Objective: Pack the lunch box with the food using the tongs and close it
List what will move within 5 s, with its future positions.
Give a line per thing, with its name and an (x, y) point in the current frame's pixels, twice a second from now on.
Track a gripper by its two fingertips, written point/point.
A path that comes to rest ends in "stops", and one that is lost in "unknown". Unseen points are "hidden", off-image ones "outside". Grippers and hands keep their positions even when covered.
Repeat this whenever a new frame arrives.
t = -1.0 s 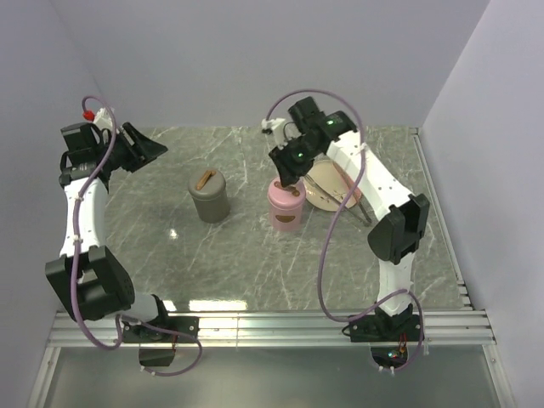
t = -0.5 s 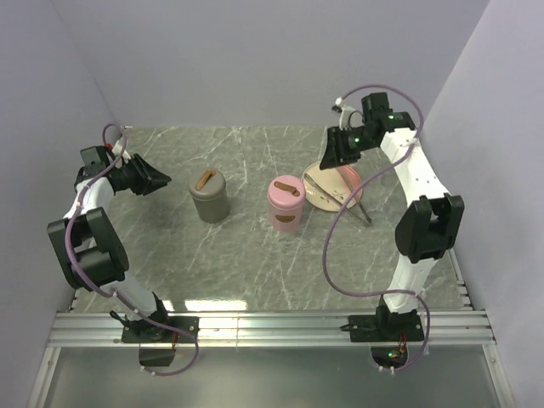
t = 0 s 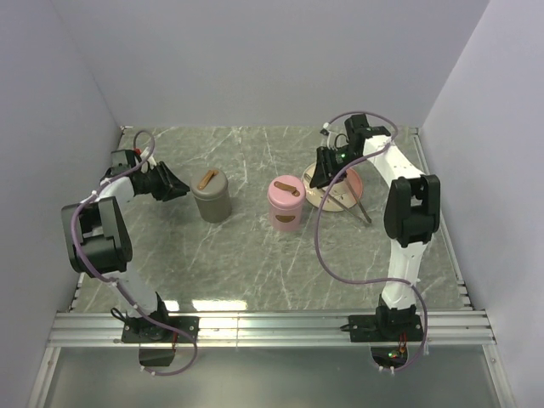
grey lidded lunch container: (211, 196) (216, 198) (233, 208) (235, 212) (235, 212) (235, 212) (234, 215) (234, 220) stops
pink lidded lunch container: (286, 203) (281, 206) (278, 207) (272, 212) (272, 212) (271, 216) (271, 220) stops
robot's left gripper: (186, 193)/(190, 189) (200, 194)/(203, 191) (219, 206)/(222, 204) (222, 208)/(225, 207) (220, 200)/(224, 199) (222, 204)/(225, 202) (224, 207)/(226, 206) (223, 210)/(226, 210) (213, 189)/(221, 188) (175, 157)/(196, 155) (155, 167)/(182, 167)
robot's right gripper: (310, 187)/(316, 187) (294, 197)/(299, 197) (292, 197)/(297, 198) (285, 203)/(290, 203) (283, 196)/(288, 197) (277, 202)/(282, 202) (275, 206)/(280, 206) (275, 206)/(280, 206) (293, 181)/(298, 181) (322, 156)/(331, 156) (347, 195)/(365, 190)

